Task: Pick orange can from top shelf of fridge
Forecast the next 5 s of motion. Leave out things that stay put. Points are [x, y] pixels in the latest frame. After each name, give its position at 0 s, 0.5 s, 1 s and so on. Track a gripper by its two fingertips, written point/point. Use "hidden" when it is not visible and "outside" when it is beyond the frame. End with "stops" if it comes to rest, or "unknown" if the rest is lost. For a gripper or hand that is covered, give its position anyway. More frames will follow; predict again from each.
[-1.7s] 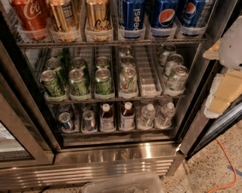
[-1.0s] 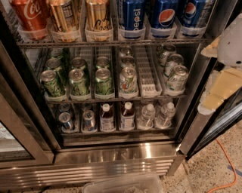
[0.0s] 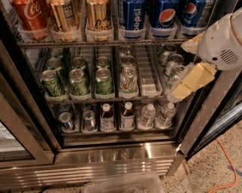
robot gripper: [171, 99]/[182, 46] [163, 97]/[177, 46] [155, 95]/[171, 46] [138, 82]/[160, 36] [121, 69]/[149, 26] [108, 60]/[141, 18] [103, 57]/[136, 12] [99, 58]/[133, 13] [88, 54]/[127, 11] [82, 55]/[123, 14] [78, 55]/[120, 15]

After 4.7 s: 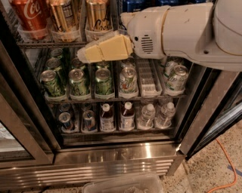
robot gripper: [80, 55]/[121, 15] [77, 54]/[120, 15] [75, 53]/[118, 15] [73, 52]/[116, 15] [71, 50]/[115, 15] [70, 48]/[114, 14] [71, 46]/[113, 13] [72, 44]/[112, 12] [73, 43]/[112, 11] [74, 42]/[112, 10] [76, 36]/[111, 9]

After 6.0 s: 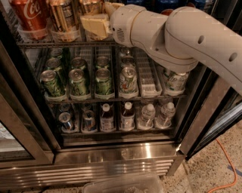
orange LaCroix can: [94, 17] [93, 17] [92, 14] [93, 11] [96, 10] [96, 10] [96, 11] [97, 13] [100, 14] [102, 16] [103, 16]
robot gripper: [82, 20]/[105, 5] [81, 20]/[104, 4] [80, 16]/[104, 2] [80, 11]/[106, 0] [82, 8]/[109, 0] [81, 7]/[109, 0] [81, 8]/[108, 0] [82, 11]/[108, 0] [85, 14]/[111, 1] [89, 16]/[113, 2] [90, 17]/[113, 2]

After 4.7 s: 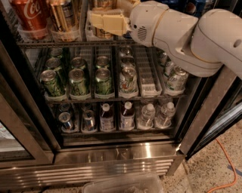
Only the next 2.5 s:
orange LaCroix can: [103, 16] [100, 14] [92, 8] [89, 9] [90, 15] [92, 20]
robot gripper: [90, 17]/[113, 2] [87, 14]/[111, 2] [78, 8]/[104, 0] [76, 10]/[101, 0] [80, 21]/[101, 5] [83, 28]/[103, 12]

